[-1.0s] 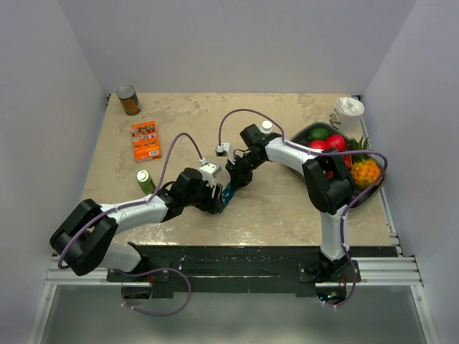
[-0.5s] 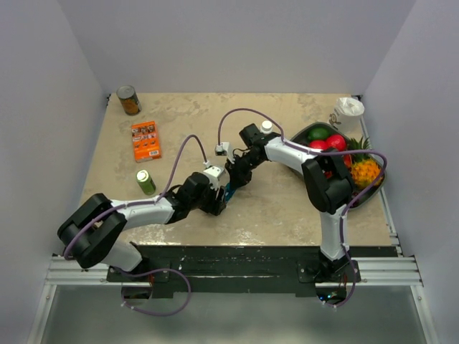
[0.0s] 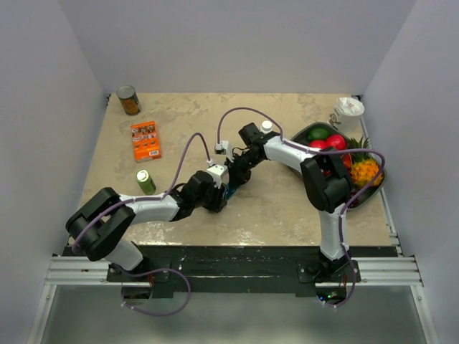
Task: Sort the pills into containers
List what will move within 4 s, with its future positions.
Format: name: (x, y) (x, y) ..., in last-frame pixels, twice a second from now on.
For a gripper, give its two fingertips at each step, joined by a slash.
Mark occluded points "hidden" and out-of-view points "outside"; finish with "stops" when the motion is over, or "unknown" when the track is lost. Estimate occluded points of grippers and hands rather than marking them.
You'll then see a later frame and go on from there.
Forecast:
robot's left gripper: (217, 197)/(226, 202) (218, 197)/(227, 201) (219, 197)/(228, 201) (220, 197)/(229, 201) (222, 197)/(230, 202) (222, 197)/(231, 201) (217, 198)/(231, 204) (196, 165)/(218, 174) (173, 160)/(197, 170)
robot's right gripper: (230, 188)/(230, 187) (231, 189)/(231, 188) (232, 185)/(233, 184) (234, 185)/(234, 184) (233, 185)/(234, 184) (235, 186)/(235, 185) (244, 174)/(245, 170) (270, 152)/(286, 133) (293, 125)/(320, 118)

